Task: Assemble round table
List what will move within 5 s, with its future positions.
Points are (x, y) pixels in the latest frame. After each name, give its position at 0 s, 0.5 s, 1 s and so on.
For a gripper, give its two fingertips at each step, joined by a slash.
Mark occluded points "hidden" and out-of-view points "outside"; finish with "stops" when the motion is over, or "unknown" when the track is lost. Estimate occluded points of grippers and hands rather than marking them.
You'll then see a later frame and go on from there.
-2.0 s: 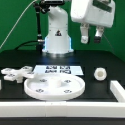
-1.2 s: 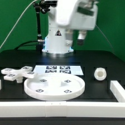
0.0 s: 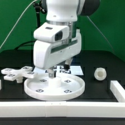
white round tabletop: (54, 87) (54, 87) (54, 87) (54, 87) (65, 90) (82, 93) stops
gripper: (53, 77)/(65, 71) (47, 86)/(59, 78) (49, 86)/(58, 80) (50, 85)/(57, 80) (67, 88)/(74, 83) (79, 92)/(86, 87) (77, 93)/(87, 86) (77, 80)/(90, 74) (81, 75)/(96, 71) (79, 70)/(99, 68) (84, 69)/(105, 69)

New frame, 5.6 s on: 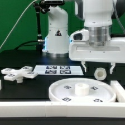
white cylindrical table leg: (100, 74) (100, 74) (100, 74) (100, 74) (100, 74) (100, 74) (100, 74) (98, 74) (98, 68) (97, 61) (96, 55)
gripper: (90, 72)/(109, 74) (89, 72)/(108, 73) (88, 70)/(107, 71) (89, 69)/(107, 70) (90, 70)/(109, 71) (93, 73)/(111, 74) (92, 75)/(109, 76) (94, 75)/(105, 76) (90, 61)/(102, 60) (91, 63)/(104, 62) (90, 58)/(103, 55)

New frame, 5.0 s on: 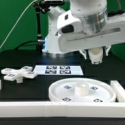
white cylindrical table leg: (96, 55) (92, 54) (88, 56) (82, 62) (84, 68) (84, 71) (83, 73) (82, 76) stops
gripper: (90, 58)/(103, 55) (85, 54)/(99, 51) (83, 54)/(97, 52) (75, 58)/(89, 57) (78, 65)/(92, 64) (78, 67)/(92, 66) (76, 71)/(90, 70) (75, 73)/(89, 72) (74, 73)/(91, 72) (74, 64)/(96, 62) (77, 66)/(98, 63)

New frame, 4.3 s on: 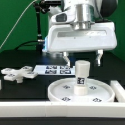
gripper: (73, 67)/(95, 66) (76, 66)/(97, 63) (75, 66)/(96, 63) (77, 67)/(96, 65) (76, 69)/(94, 66) (77, 68)/(88, 66) (77, 67)/(90, 66) (75, 68)/(89, 67) (75, 67)/(87, 67) (80, 66)/(85, 68) (83, 66)/(85, 68)

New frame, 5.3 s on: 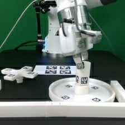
gripper: (85, 66)/(82, 68) (86, 66)/(79, 69) (88, 64)/(85, 69) (80, 64)/(89, 67) (76, 65)/(94, 65) (74, 66)/(96, 64) (73, 67)/(95, 63) (76, 68)/(92, 65) (77, 69)/(87, 64) (82, 71)/(83, 65) (82, 70)/(79, 66)

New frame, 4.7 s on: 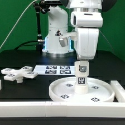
gripper: (83, 71)/(81, 66) (81, 70)/(79, 67) (79, 70)/(82, 67) (77, 69)/(87, 67) (77, 69)/(89, 68) (77, 68)/(90, 69) (78, 67)/(90, 70) (81, 67)/(86, 71) (84, 67)/(84, 71) (88, 67)/(83, 71) (88, 66)/(86, 72)

